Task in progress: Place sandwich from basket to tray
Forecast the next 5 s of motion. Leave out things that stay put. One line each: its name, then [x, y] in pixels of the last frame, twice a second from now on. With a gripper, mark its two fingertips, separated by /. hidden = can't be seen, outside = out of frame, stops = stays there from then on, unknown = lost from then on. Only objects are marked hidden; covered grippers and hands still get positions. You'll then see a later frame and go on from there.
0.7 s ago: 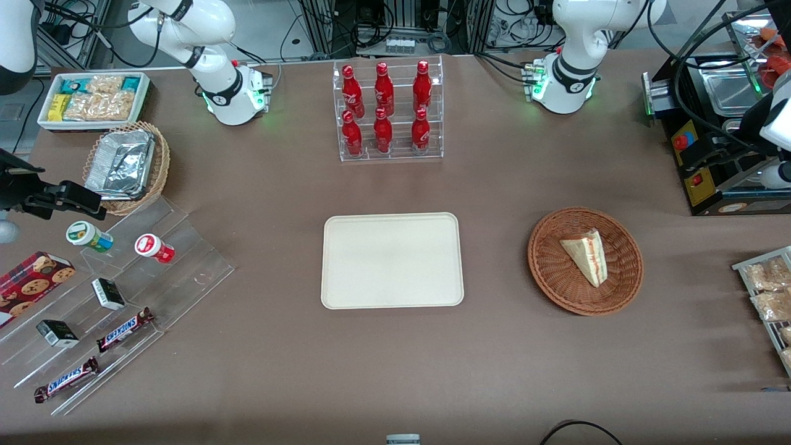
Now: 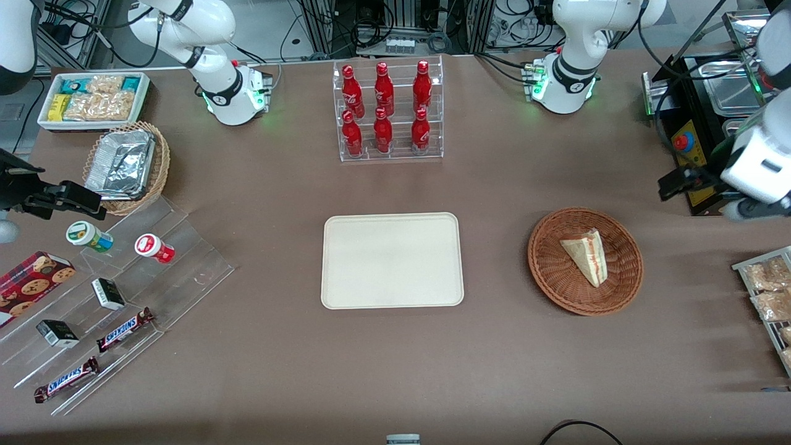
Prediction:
triangular sandwich: [587, 256] [587, 256] [587, 256] [587, 256] [587, 256] [587, 256] [575, 257] [545, 259] [515, 261] [466, 260] [430, 266]
gripper: [663, 196]/[713, 189] [633, 232]/[672, 217] [598, 249]/[632, 232] [584, 252]/[615, 236] [580, 256]/[609, 239] [579, 253]/[599, 241] [584, 251]/[593, 247] [575, 253]/[580, 250] [513, 241]/[519, 240] [458, 241]/[464, 241] [431, 253]/[437, 253]

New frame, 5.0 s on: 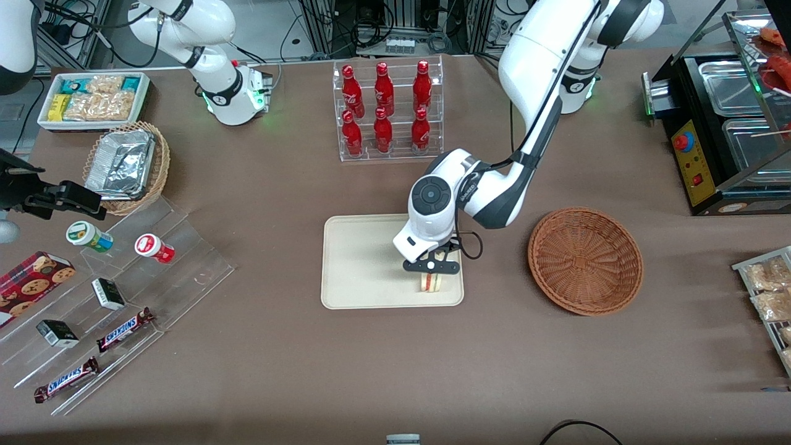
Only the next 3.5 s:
gripper: [431, 253]/[437, 253] [427, 253]/[433, 253] [415, 253]/[443, 253] [411, 258]/[446, 258] [457, 278]/[495, 273] [520, 284]/[561, 276] [578, 266]/[623, 260] [627, 227]/[676, 223]

